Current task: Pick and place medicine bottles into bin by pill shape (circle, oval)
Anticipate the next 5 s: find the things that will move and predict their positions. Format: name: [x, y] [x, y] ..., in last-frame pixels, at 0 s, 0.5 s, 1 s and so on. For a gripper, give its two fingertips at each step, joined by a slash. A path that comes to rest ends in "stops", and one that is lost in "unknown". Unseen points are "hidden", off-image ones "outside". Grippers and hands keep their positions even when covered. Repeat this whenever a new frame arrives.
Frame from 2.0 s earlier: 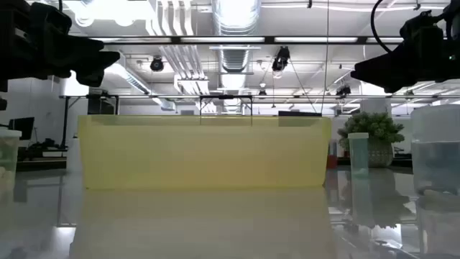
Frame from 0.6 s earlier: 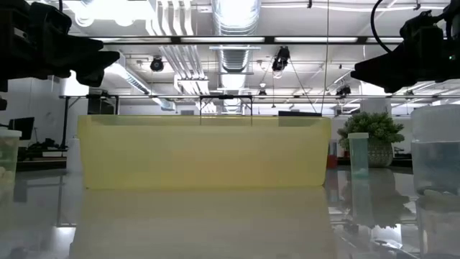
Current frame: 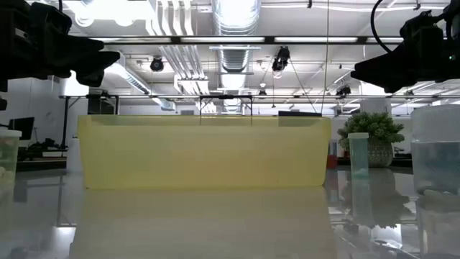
robot's left gripper: [116, 62]/[102, 53] [116, 62]/[102, 53] [116, 62]/[102, 53] [121, 58]/[112, 49] [113, 15]/[104, 4] outside [112, 14]/[107, 1] stops
robot's right gripper: [356, 79]/[351, 84] [356, 79]/[351, 84] [355, 78]/[351, 83] [354, 67]/[351, 77] [354, 52]/[350, 63] [357, 28]/[354, 43] [352, 14]/[350, 30] [318, 36]/[323, 47] [290, 49]/[299, 57] [278, 60]/[288, 65] [285, 99]/[297, 101]

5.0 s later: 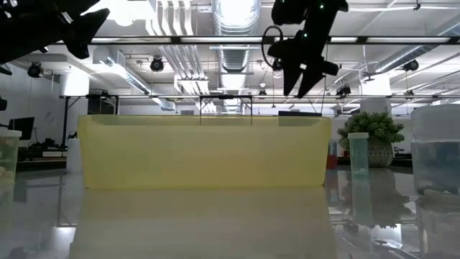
small clear pill vial: hidden hidden hidden hidden hidden hidden hidden hidden [270, 101] [247, 101] [236, 117]
robot's right gripper: [285, 99]/[297, 101] [291, 129]/[303, 128] [293, 142]/[303, 140] [291, 143]/[302, 141] [290, 149]/[302, 147] [291, 148]/[299, 147] [293, 148]/[298, 147] [287, 124]/[292, 123] [264, 91]/[269, 92] [243, 89]/[247, 90] [233, 117]/[236, 116]

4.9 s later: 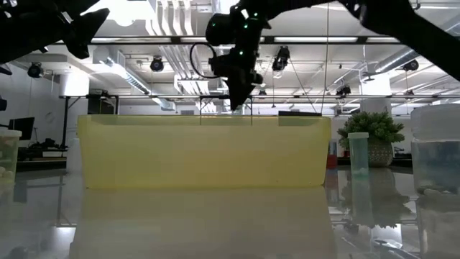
robot's left gripper: [112, 15]/[107, 2] [112, 15]/[107, 2] [112, 15]/[107, 2] [112, 15]/[107, 2] [112, 15]/[107, 2] [112, 15]/[107, 2] [113, 15]/outside [112, 9]/outside [123, 14]/outside outside outside
robot's right gripper: [233, 112]/[236, 111] [238, 131]/[241, 130] [232, 143]/[235, 142] [233, 147]/[237, 146] [234, 143]/[238, 143] [241, 119]/[245, 119] [235, 76]/[237, 78] [264, 51]/[262, 54] [321, 53]/[317, 55] [343, 40]/[339, 41] [364, 1]/[360, 3]

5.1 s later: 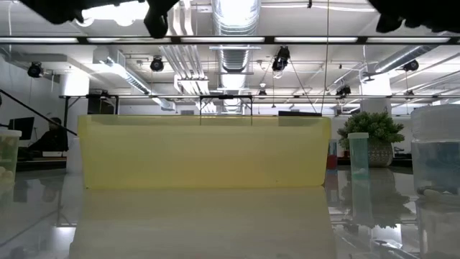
robot's left gripper: outside [205, 8]/outside outside outside outside outside outside outside outside outside outside

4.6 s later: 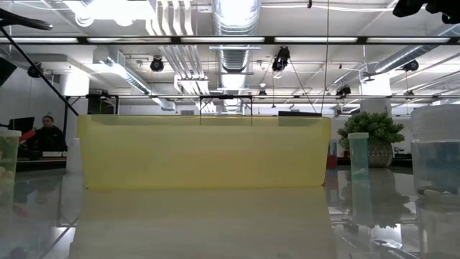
wide white-capped pill bottle: hidden hidden hidden [119, 35] hidden hidden hidden hidden hidden [267, 0] [267, 8]
robot's right gripper: outside outside outside outside outside [325, 1]/[314, 12] outside/[280, 1] outside outside outside outside/[263, 5]

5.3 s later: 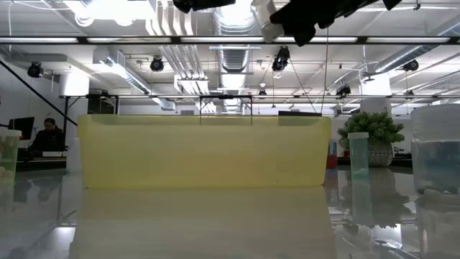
wide white-capped pill bottle: [267, 19] [255, 70] hidden hidden hidden hidden hidden hidden hidden hidden hidden
robot's left gripper: [232, 2]/outside [216, 27]/[218, 21] [185, 24]/[186, 17] [177, 13]/[179, 4] [178, 18]/[179, 8] [174, 39]/[175, 36] [180, 3]/outside outside [187, 14]/[192, 0] [170, 47]/[178, 35] [130, 89]/[142, 81]
robot's right gripper: [268, 21]/[264, 29] [255, 76]/[252, 81] [247, 131]/[245, 133] [251, 147]/[248, 148] [256, 110]/[252, 114] [252, 51]/[252, 56] [275, 58]/[275, 62] [305, 72]/[304, 79] [308, 74]/[305, 80] [301, 46]/[298, 51] [306, 45]/[303, 50]

